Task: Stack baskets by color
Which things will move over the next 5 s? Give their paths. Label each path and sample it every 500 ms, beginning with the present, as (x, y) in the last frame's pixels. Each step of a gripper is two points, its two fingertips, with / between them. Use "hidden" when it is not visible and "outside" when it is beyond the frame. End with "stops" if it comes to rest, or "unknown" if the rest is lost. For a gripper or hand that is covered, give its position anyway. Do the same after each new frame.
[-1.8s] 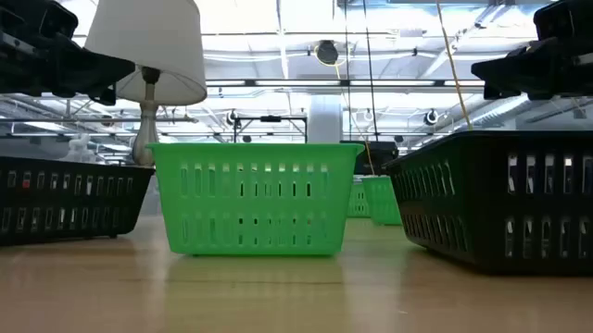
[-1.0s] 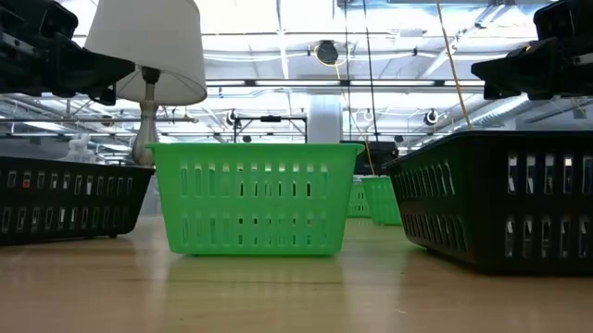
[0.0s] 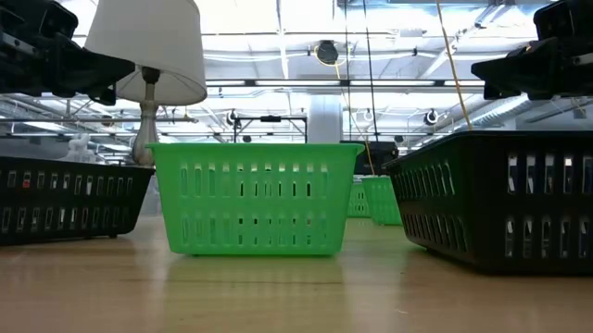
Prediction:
robot's left gripper: (131, 67)/(131, 67) (131, 67)/(131, 66) (131, 67)/(131, 67) (131, 67)/(131, 67) (131, 67)/(131, 66) (131, 67)/(131, 67) (131, 67)/(131, 67) (131, 67)/(131, 67) (131, 67)/(131, 67) (130, 28)/(129, 28) outside
robot's right gripper: (474, 90)/(474, 90) (474, 90)/(474, 90) (474, 90)/(474, 90) (474, 90)/(474, 90) (473, 87)/(473, 87) (472, 23)/(472, 23) outside outside outside outside outside

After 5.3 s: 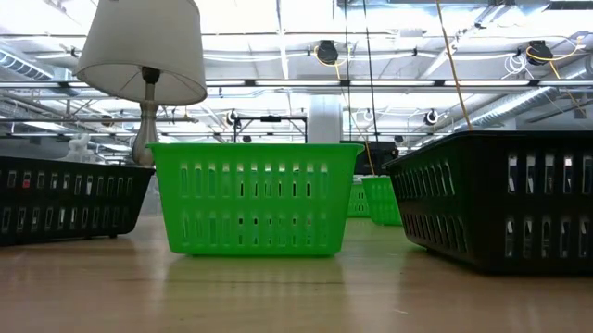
green plastic basket: (403, 201) (403, 201) (403, 201) (403, 201) (403, 201) (399, 189) (393, 170) (381, 147) (363, 122) (354, 112) (341, 96)
robot's left gripper: outside outside outside (235, 49)/(234, 49) (256, 37)/(255, 37) (265, 25)/(265, 25) (276, 9)/(275, 8) outside (324, 18)/(310, 13) (318, 79)/(308, 82) (311, 79)/(309, 80)
robot's right gripper: outside outside (432, 106)/(432, 106) (447, 157)/(440, 161) (441, 186)/(433, 188) (432, 188)/(432, 189) (430, 157)/(430, 157) (417, 130)/(416, 130) (402, 106)/(401, 106) (395, 98)/(395, 98) (389, 89)/(388, 89)

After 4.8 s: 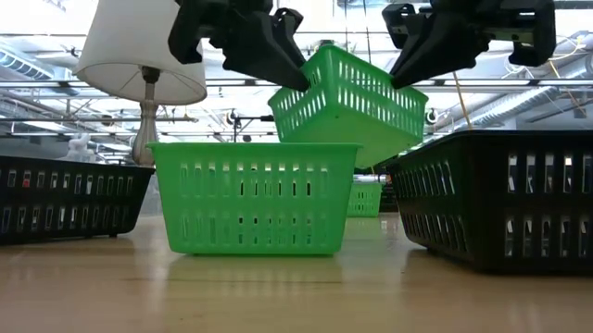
green plastic basket: (348, 106) (329, 81) (289, 17) (278, 20) (256, 38) (248, 69) (245, 102) (254, 182) (259, 183) (256, 184) (252, 185)
robot's left gripper: (315, 85)/(309, 88) (310, 50)/(309, 51) outside outside outside (275, 9)/(275, 7) (273, 50)/(273, 48) (269, 81)/(268, 73) (268, 19)/outside (182, 104)/(165, 96) (119, 132)/(107, 129)
robot's right gripper: (389, 90)/(388, 90) (376, 61)/(367, 61) outside (411, 0)/(403, 12) (413, 0)/(404, 13) outside/(404, 12) outside/(404, 12) (412, 0)/(404, 12) (413, 1)/(405, 13) (416, 18)/(407, 28) (416, 19)/(407, 29)

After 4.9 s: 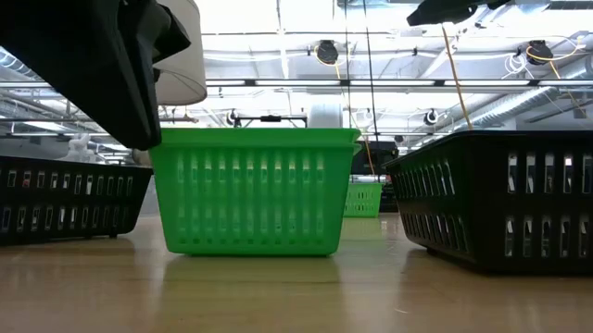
robot's left gripper: (150, 145)/(142, 144) outside (217, 74)/(215, 74) (232, 134)/(224, 137) (222, 160)/(207, 167) (220, 171)/(201, 181) (233, 182)/(224, 188) (240, 159)/(231, 166) (235, 174)/(221, 185) (228, 192)/(221, 197) (246, 171)/(245, 171)
robot's right gripper: (416, 18)/(407, 28) (419, 24)/(409, 34) (422, 45)/(412, 52) (422, 49)/(411, 52) (414, 55)/(406, 58) (414, 55)/(406, 58) (414, 55)/(406, 58) (414, 56)/(405, 58) (413, 55)/(405, 57) (411, 50)/(403, 53) (401, 45)/(396, 49)

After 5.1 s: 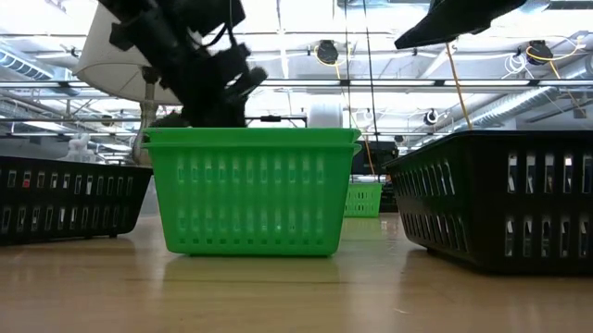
black plastic basket: hidden hidden (334, 88) (338, 86) (343, 83) (349, 76) (367, 68) (415, 57) (482, 2) hidden (500, 3)
robot's left gripper: (256, 157)/(255, 158) (276, 108)/(275, 109) (273, 98)/(271, 99) (274, 97)/(273, 97) (280, 91)/(279, 92) (288, 82)/(286, 84) (297, 72)/(292, 76) outside/(317, 9) outside outside outside
robot's right gripper: (398, 48)/(394, 53) (357, 39)/(359, 42) (312, 61)/(310, 64) (321, 80)/(317, 83) (334, 91)/(333, 91) (338, 89)/(330, 91) (338, 92)/(338, 92) (403, 90)/(402, 90) (516, 8)/(515, 10) outside (515, 9)/(513, 11)

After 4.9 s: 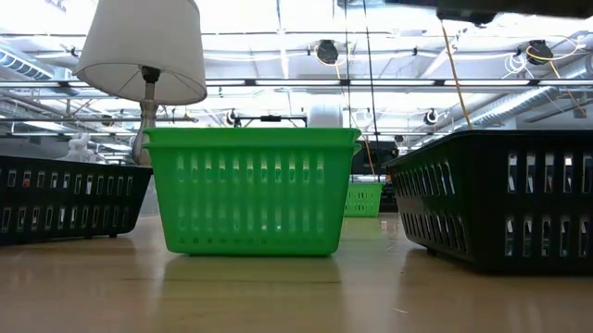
black plastic basket: (500, 0) (500, 14) (486, 8) (471, 1) (470, 3) (472, 7) (490, 6) (513, 5) (510, 46) (505, 60) (514, 85)
robot's right gripper: outside/(520, 0) (522, 41)/(521, 43) (488, 32)/(487, 34) (478, 20)/(477, 22) (457, 34)/(449, 49) (451, 40)/(443, 54) (447, 49)/(446, 51) (508, 30)/(507, 32) (520, 81)/(519, 83) (504, 106)/(502, 107) (513, 126)/(511, 127)

